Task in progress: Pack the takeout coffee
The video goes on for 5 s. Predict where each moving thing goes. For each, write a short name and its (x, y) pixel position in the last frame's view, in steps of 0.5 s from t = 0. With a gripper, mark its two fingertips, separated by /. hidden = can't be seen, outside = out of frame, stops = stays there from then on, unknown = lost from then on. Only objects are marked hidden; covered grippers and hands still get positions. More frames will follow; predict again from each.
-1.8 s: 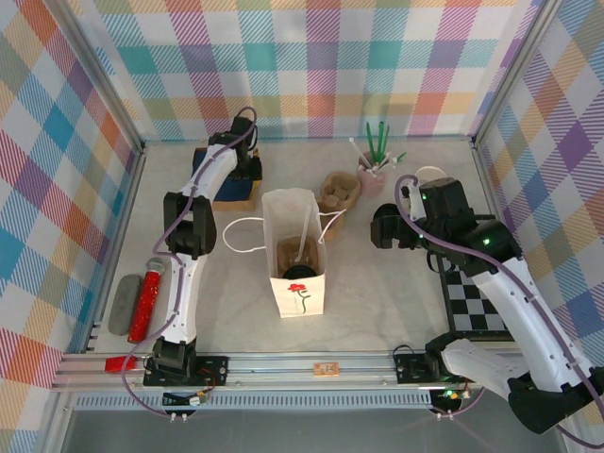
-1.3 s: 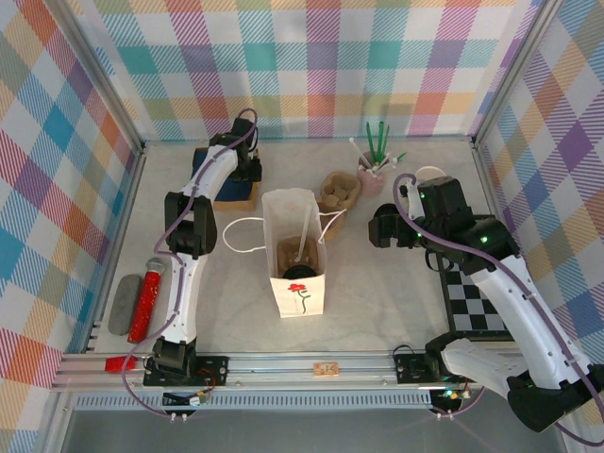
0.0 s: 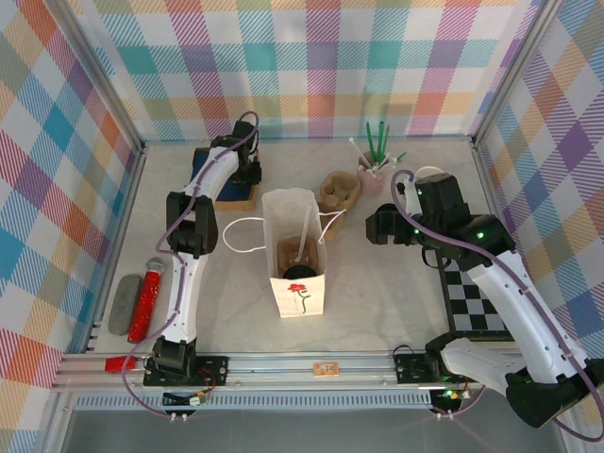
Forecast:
dark blue napkin: (224, 175) (223, 175) (222, 174) (223, 173) (225, 170) (229, 169) (236, 169) (243, 167) (240, 168) (237, 171) (234, 175)
robot's left gripper: (245, 182)/(252, 182) (248, 182)/(248, 182) (246, 180)/(247, 180) (243, 166)/(244, 166) (248, 169)/(248, 169) (251, 166)/(252, 166) (256, 164)/(256, 164) (255, 159)/(255, 159) (237, 159)/(237, 159) (227, 166)/(229, 165) (207, 169)/(229, 161)

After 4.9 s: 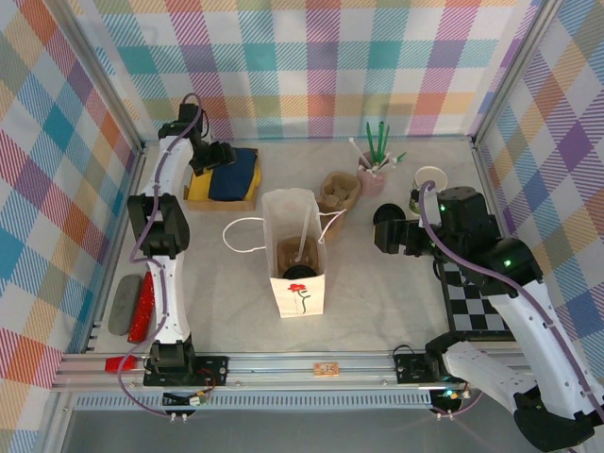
dark blue napkin: (234, 175) (233, 175) (233, 175) (233, 175) (233, 175) (233, 175) (233, 175) (232, 175) (231, 174) (227, 172) (223, 162)
robot's left gripper: (210, 170)/(230, 162) (222, 165)/(252, 165) (231, 174)/(258, 177) (231, 176)/(254, 178) (232, 179)/(251, 182) (231, 179)/(249, 182) (231, 179)/(248, 182) (233, 180)/(247, 182) (237, 181)/(240, 182) (234, 173)/(234, 173) (227, 158)/(227, 158)

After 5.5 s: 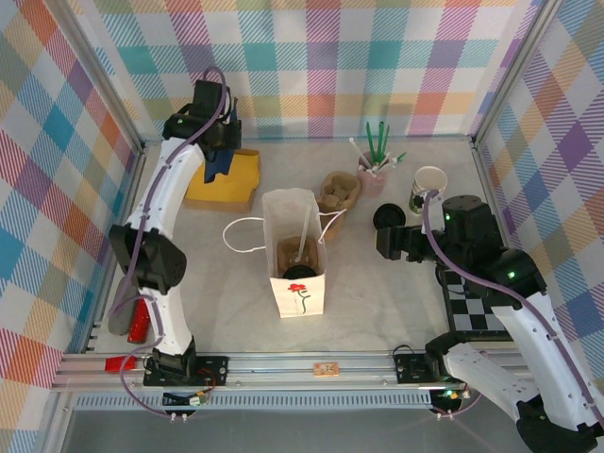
dark blue napkin: (222, 142) (237, 125) (253, 116) (268, 129) (281, 155) (288, 173) (284, 179) (279, 181) (280, 187) (280, 191) (280, 195)
robot's left gripper: (227, 136)/(227, 136) (237, 118)/(237, 118) (251, 121)/(252, 121) (268, 136)/(269, 136) (285, 167)/(286, 168) (288, 183)/(288, 183) (281, 187)/(281, 187) (278, 188)/(278, 189) (280, 196)/(280, 196) (279, 201)/(279, 201) (281, 203)/(281, 203)
robot's right gripper: (379, 234)/(409, 230) (380, 234)/(408, 230) (381, 234)/(409, 231) (380, 235)/(408, 232) (379, 235)/(405, 233) (377, 234)/(403, 232) (375, 234)/(400, 233) (373, 232)/(398, 231) stops

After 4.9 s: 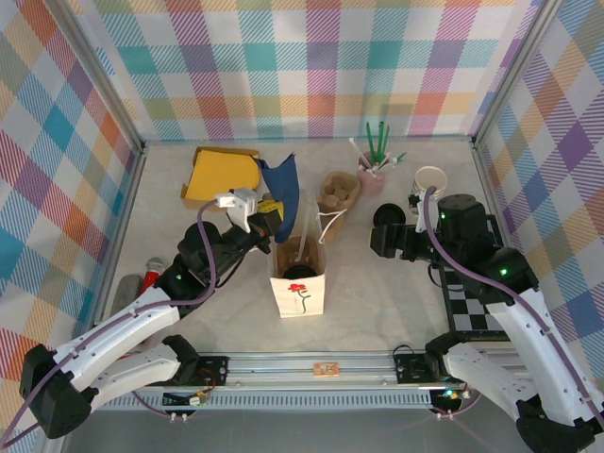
dark blue napkin: (280, 194) (278, 195) (278, 196) (284, 198) (286, 200) (287, 202) (287, 204) stops
robot's left gripper: (281, 203)/(281, 203) (279, 204)/(280, 204) (279, 206)/(280, 206) (276, 205)/(282, 208) (273, 205)/(284, 211) (271, 206)/(287, 214) (268, 206)/(288, 216) (266, 206)/(289, 217) stops
robot's right gripper: (372, 234)/(396, 233) (371, 233)/(395, 232) (371, 233)/(395, 232) (371, 232)/(394, 231) (370, 232)/(394, 231) (369, 232)/(392, 231) (368, 232)/(391, 231) (364, 232)/(385, 231) (346, 239)/(366, 232) (310, 213)/(330, 197) (283, 203)/(301, 190)

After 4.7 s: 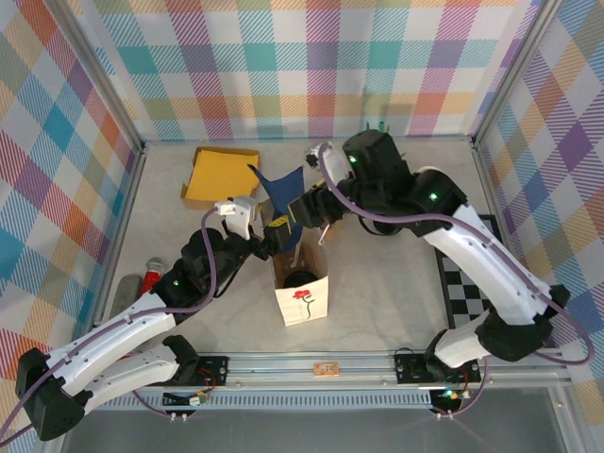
dark blue napkin: (285, 206) (285, 208) (284, 237) (290, 257) (283, 276) (283, 278) (281, 278) (276, 281) (276, 279) (277, 276) (278, 273)
white paper bag with rose print: (296, 259) (296, 260) (295, 263) (293, 265) (280, 272) (277, 274) (274, 275) (268, 277) (268, 275) (269, 272) (270, 270)
robot's left gripper: (262, 206)/(287, 217) (261, 205)/(286, 217) (258, 205)/(286, 218) (256, 206)/(285, 219) (252, 201)/(286, 216) (247, 204)/(281, 217) (240, 203)/(275, 213) (227, 208)/(264, 215) (224, 215)/(260, 219) (242, 219)/(263, 220) (241, 218)/(271, 217)
robot's right gripper: (293, 206)/(313, 190) (283, 202)/(298, 191) (283, 202)/(297, 193) (286, 205)/(300, 196) (283, 205)/(306, 191) (287, 208)/(312, 193) (298, 214)/(329, 197) (297, 233)/(323, 217) (304, 231)/(306, 230) (305, 227)/(305, 227) (307, 224)/(307, 224)

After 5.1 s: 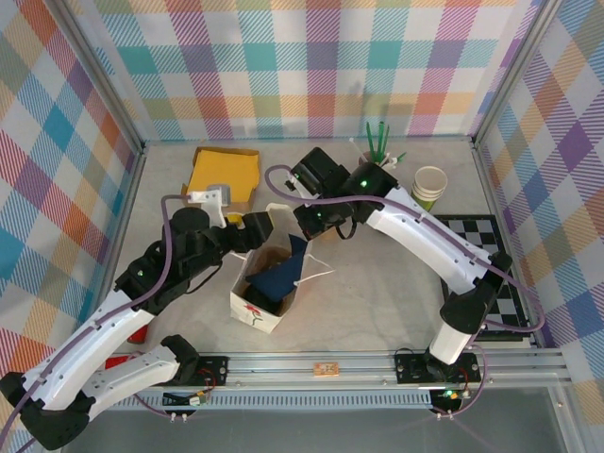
dark blue napkin: (278, 273) (279, 270) (279, 267) (279, 263) (277, 257) (270, 251) (268, 250) (268, 250) (272, 251) (282, 250) (291, 248)
white paper bag with rose print: (270, 269) (270, 266) (270, 263) (269, 260) (267, 255) (261, 249) (260, 248) (260, 248) (264, 250) (276, 252) (286, 253)
robot's left gripper: (243, 216)/(268, 214) (250, 214)/(274, 207) (244, 210)/(269, 201) (237, 218)/(263, 209) (219, 218)/(249, 209) (183, 207)/(209, 189) (154, 210)/(160, 195) (204, 261)/(210, 249) (227, 275)/(234, 266) (250, 279)/(257, 271) (240, 269)/(252, 260)
robot's right gripper: (307, 222)/(307, 222) (306, 221)/(306, 221) (310, 218)/(310, 218) (313, 213)/(313, 213) (305, 205)/(305, 205) (287, 198)/(305, 186) (309, 178)/(339, 162) (348, 201)/(379, 193) (345, 202)/(375, 195) stops

